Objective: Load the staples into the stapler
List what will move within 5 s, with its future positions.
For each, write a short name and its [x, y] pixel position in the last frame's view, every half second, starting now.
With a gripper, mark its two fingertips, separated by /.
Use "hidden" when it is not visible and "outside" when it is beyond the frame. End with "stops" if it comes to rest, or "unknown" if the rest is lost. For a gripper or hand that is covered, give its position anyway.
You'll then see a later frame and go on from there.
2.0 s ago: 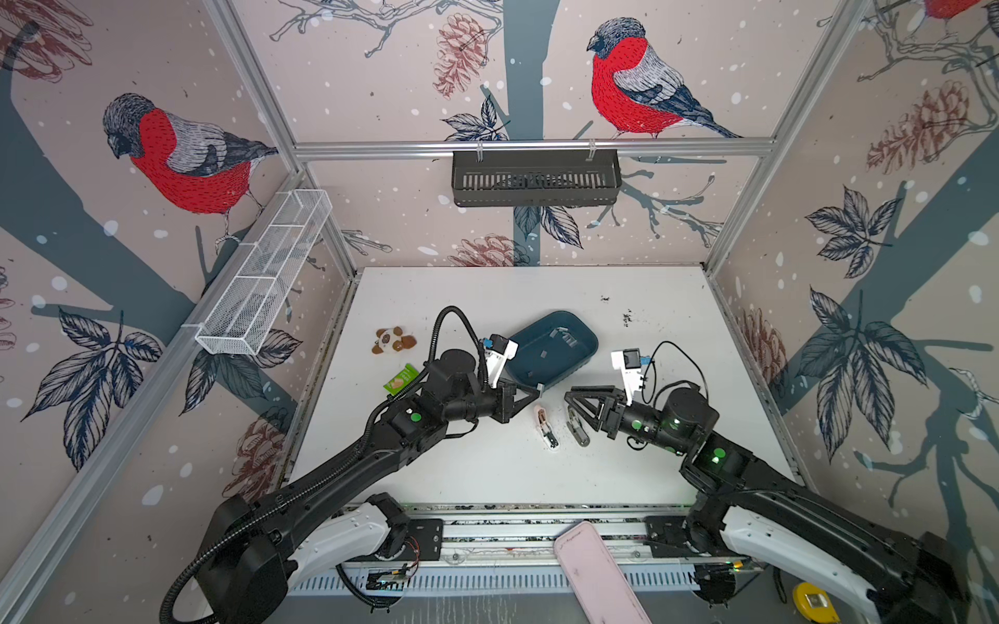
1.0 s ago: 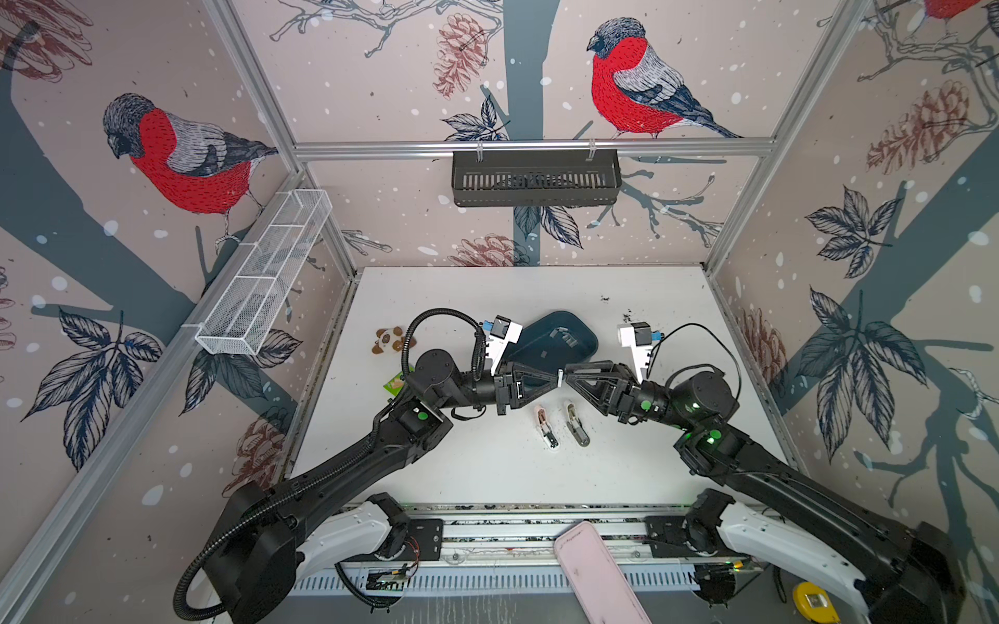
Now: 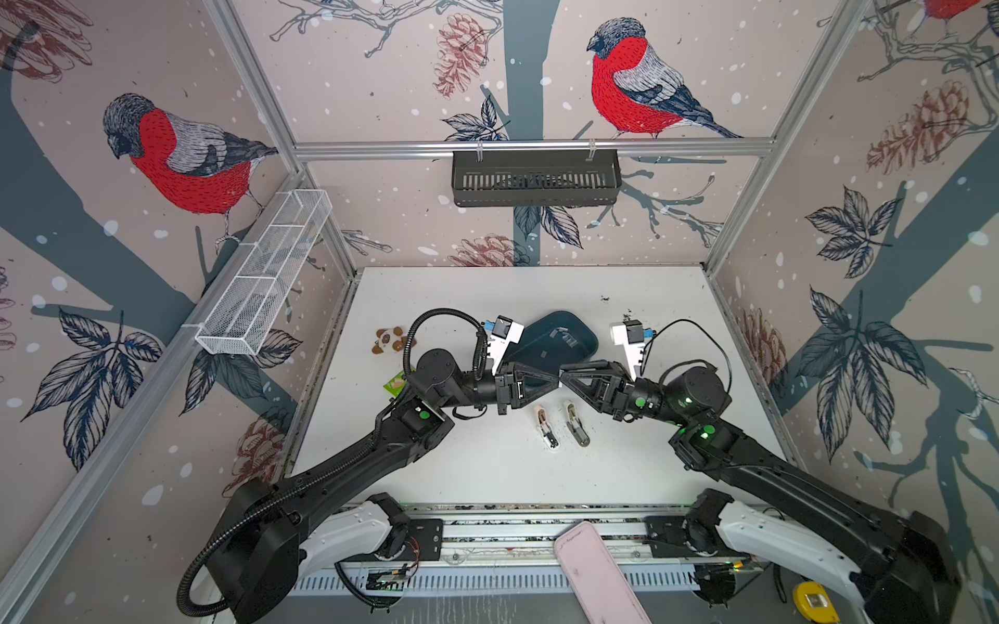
left gripper: [559, 379]/[559, 384] [559, 379]/[559, 386] [560, 380]/[560, 387] [536, 376]/[543, 388] [503, 372]/[522, 398] [487, 373]/[512, 411] stops
right gripper: [560, 368]/[560, 378] [559, 368]/[559, 377] [559, 368]/[560, 376] [554, 378]/[555, 385] [545, 406]/[547, 414] [543, 423]/[546, 433] stops

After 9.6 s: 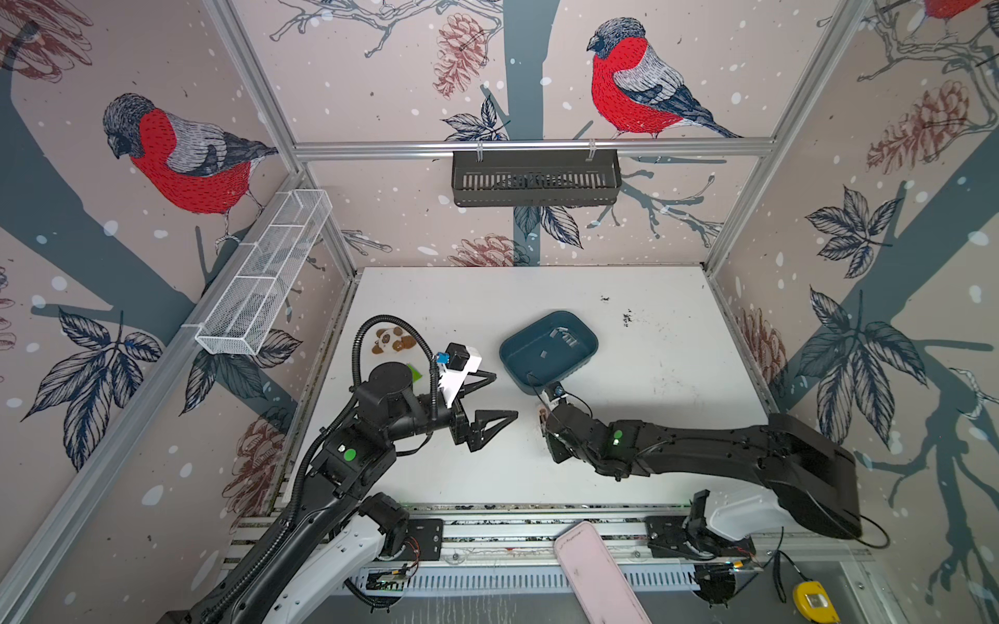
left gripper: [496, 376]/[518, 413] [536, 386]/[554, 404] [559, 388]/[574, 399] [571, 386]/[585, 397] [576, 391]/[586, 403] [573, 397]/[580, 408] [579, 403]/[585, 413] [586, 410]/[591, 419] [592, 417]/[594, 426] [593, 422]/[585, 434] [595, 427]/[582, 441]
right gripper: [545, 429]/[548, 438] [577, 432]/[582, 445] [589, 433]/[592, 446] [589, 432]/[590, 445] [589, 432]/[591, 444] [590, 431]/[591, 443] [591, 431]/[593, 443] [595, 428]/[597, 440] [604, 423]/[607, 432] stops

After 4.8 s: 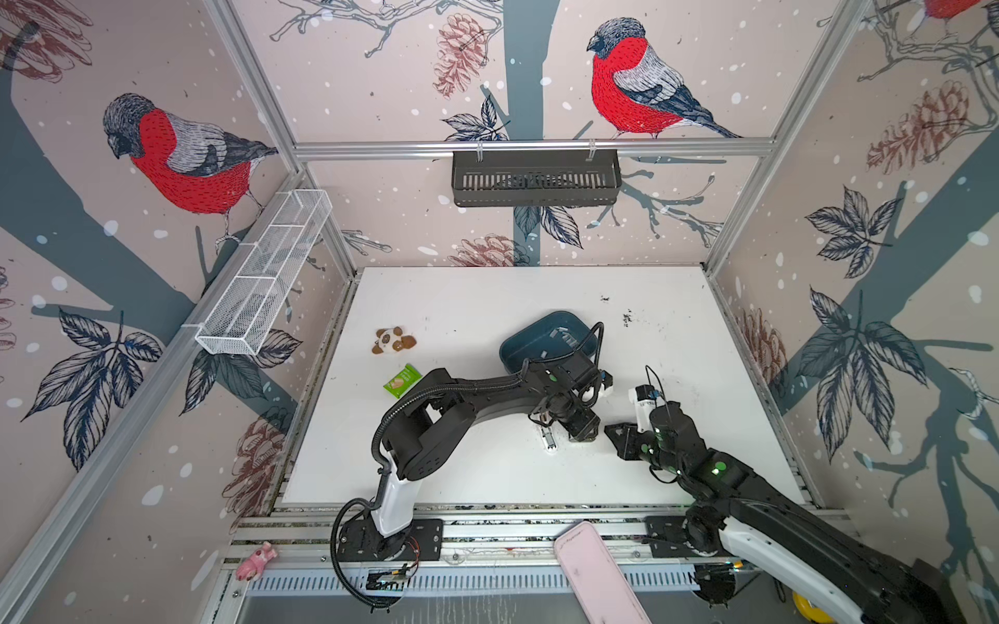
left gripper: [598, 427]/[589, 440] [592, 426]/[574, 441] [581, 426]/[564, 446] [578, 413]/[564, 431] [580, 412]/[565, 430] [581, 412]/[567, 429] [581, 412]/[567, 429] [581, 412]/[567, 429] [580, 411]/[566, 428] [561, 406]/[551, 420] [551, 404]/[542, 417]
right gripper: [604, 426]/[607, 434] [595, 423]/[596, 431] [585, 413]/[589, 421] [581, 413]/[585, 421] [581, 414]/[585, 422] [581, 415]/[585, 423] [581, 415]/[585, 423] [581, 415]/[585, 423] [580, 414]/[584, 422] [561, 421]/[566, 431] [552, 427]/[556, 438]

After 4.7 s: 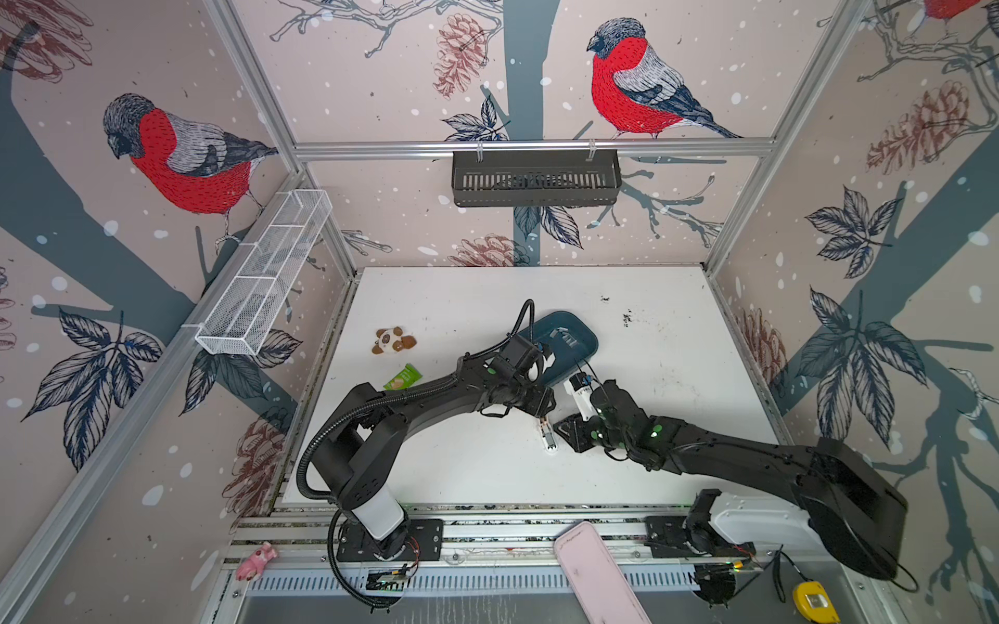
left gripper: [554, 404]/[545, 417] [550, 404]/[541, 417] [545, 404]/[537, 418] [542, 404]/[535, 418] [543, 406]/[535, 420] [547, 413]/[538, 426] [548, 419]/[540, 429] [547, 420]/[540, 428] [548, 425]/[540, 434] [553, 428]/[545, 437] [554, 432]/[545, 441]

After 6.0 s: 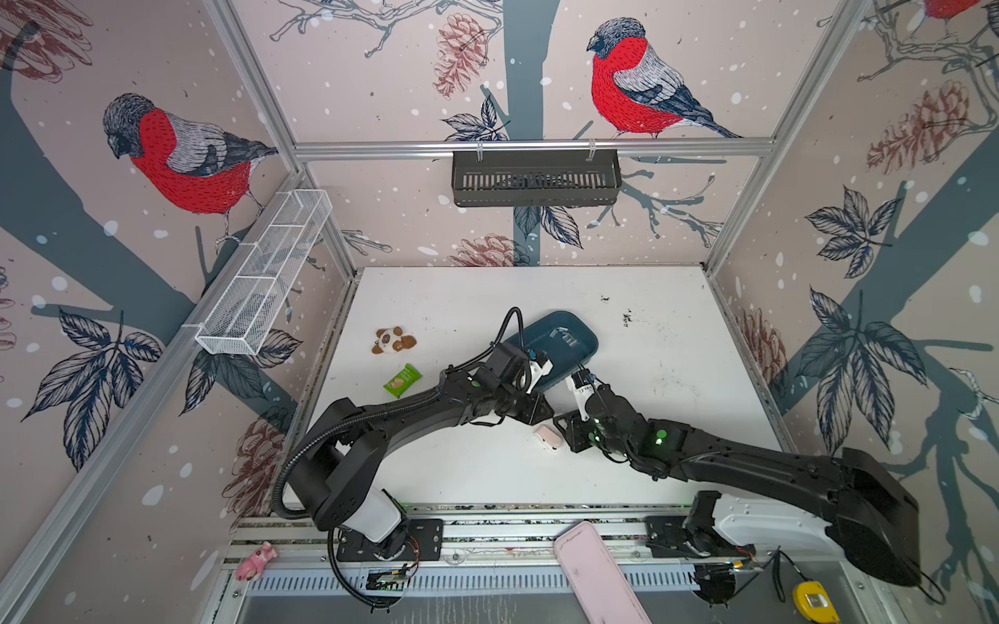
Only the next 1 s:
left gripper: [554, 412]/[543, 423] [503, 351]/[501, 378] [442, 357]/[445, 385]
right gripper: [554, 420]/[564, 438] [592, 360]/[596, 390] [662, 348]/[652, 373]

